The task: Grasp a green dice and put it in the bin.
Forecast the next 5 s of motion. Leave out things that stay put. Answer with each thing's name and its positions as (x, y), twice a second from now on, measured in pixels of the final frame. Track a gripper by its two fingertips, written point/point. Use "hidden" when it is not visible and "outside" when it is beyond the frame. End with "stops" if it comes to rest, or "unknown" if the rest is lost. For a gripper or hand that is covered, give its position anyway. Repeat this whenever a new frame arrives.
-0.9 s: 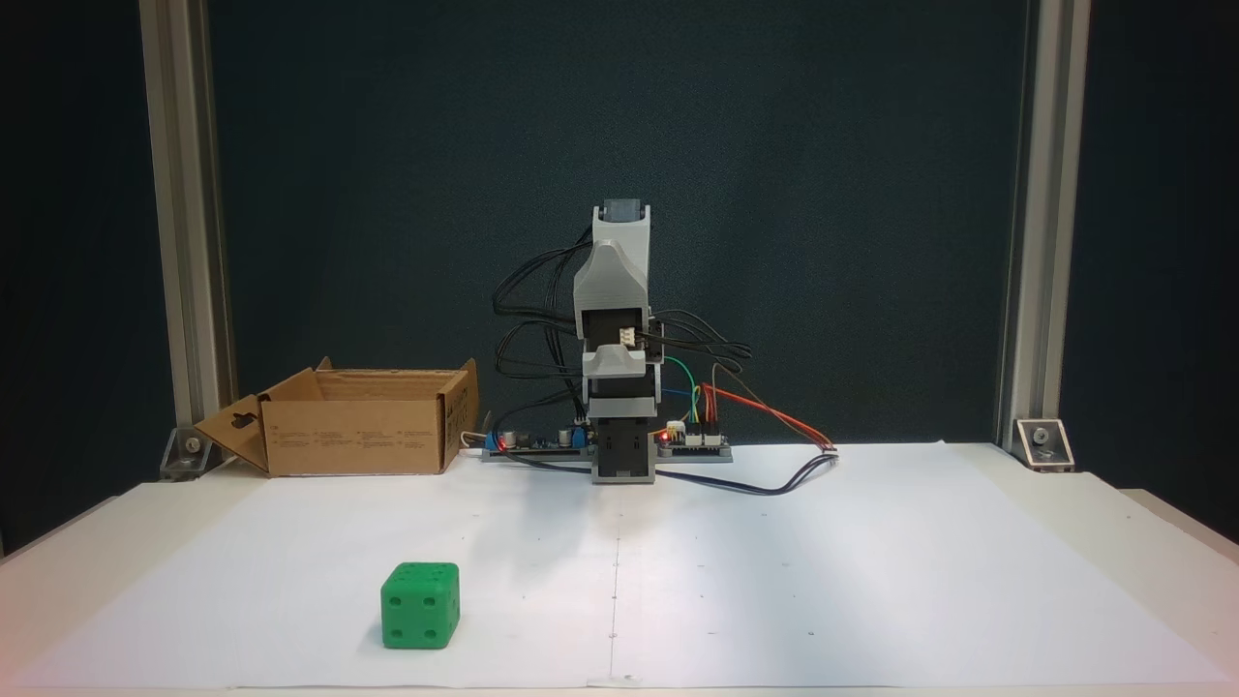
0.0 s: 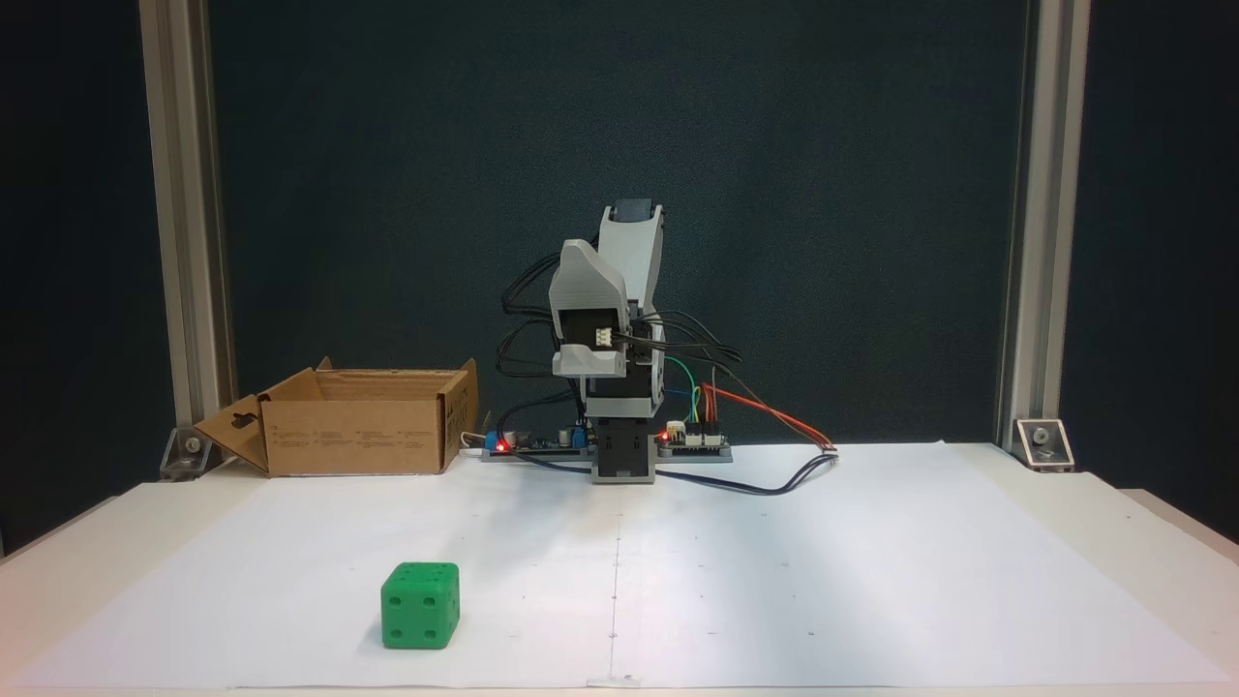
gripper: (597, 198)/(592, 265) (604, 198)/(600, 265) (602, 231)/(601, 310) (558, 194)/(562, 287) (472, 286)/(502, 353) (421, 361)/(453, 397) (356, 434)/(387, 462) (343, 518)/(379, 526) (341, 594)/(379, 586) (320, 645)/(361, 630) (301, 664)/(346, 648)

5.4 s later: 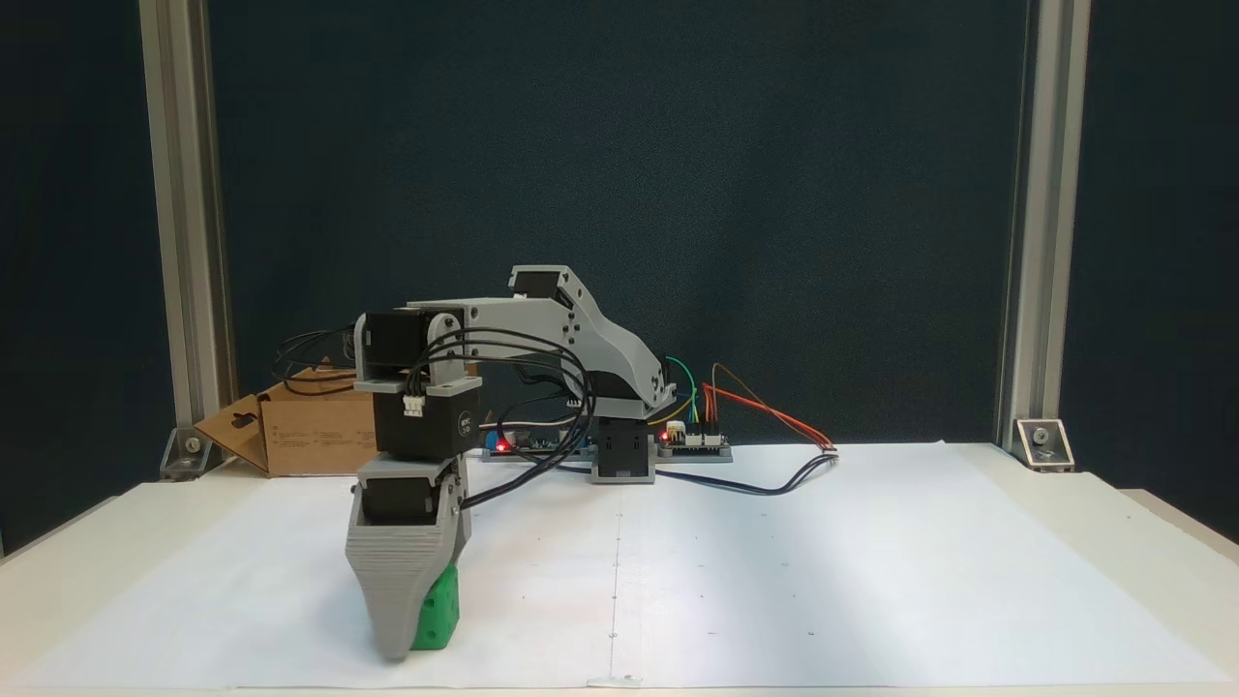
green dice: (420, 606) (432, 527) (427, 469) (397, 440) (366, 412) hidden hidden hidden hidden hidden hidden
gripper: (319, 687)/(357, 666) (338, 685)/(358, 673) (363, 465)/(382, 468) (239, 255)/(272, 277) (270, 354)/(299, 366) (247, 341)/(307, 365) (212, 121)/(269, 200) (575, 119)/(582, 215) (587, 172)/(590, 268) (593, 296)/(595, 383) (602, 272)/(601, 355)

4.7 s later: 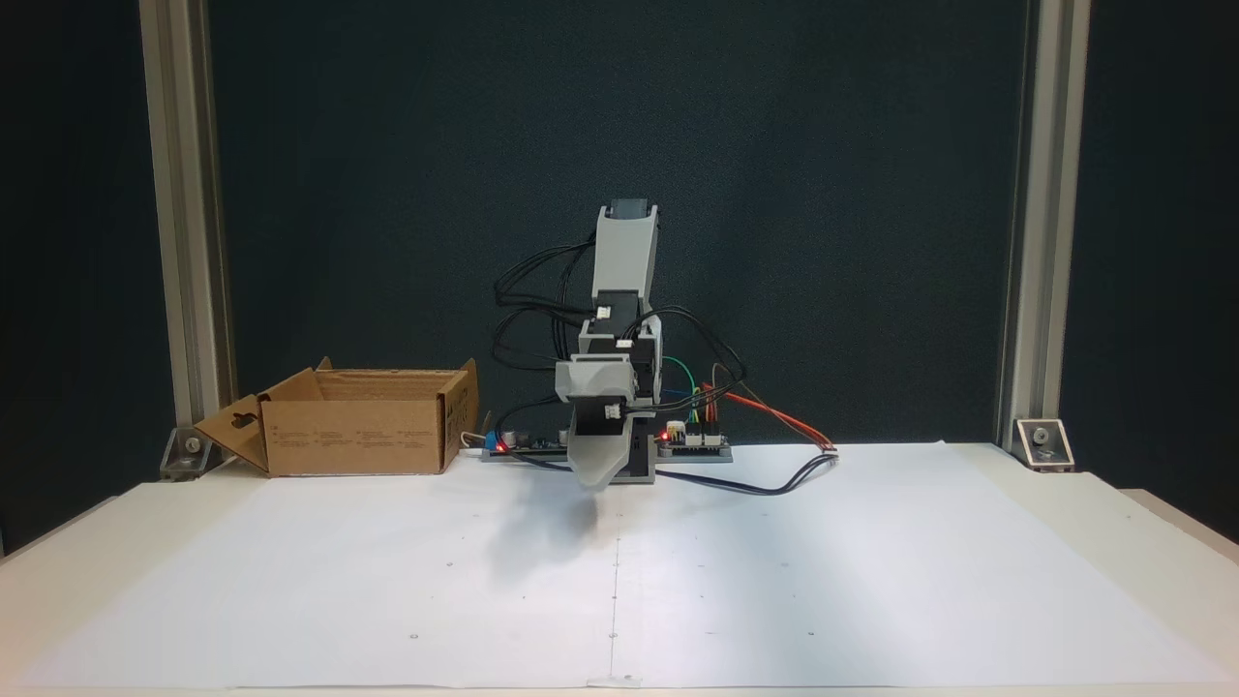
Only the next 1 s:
gripper: (597, 305)/(598, 390) (605, 227)/(602, 304) (609, 189)/(605, 254)

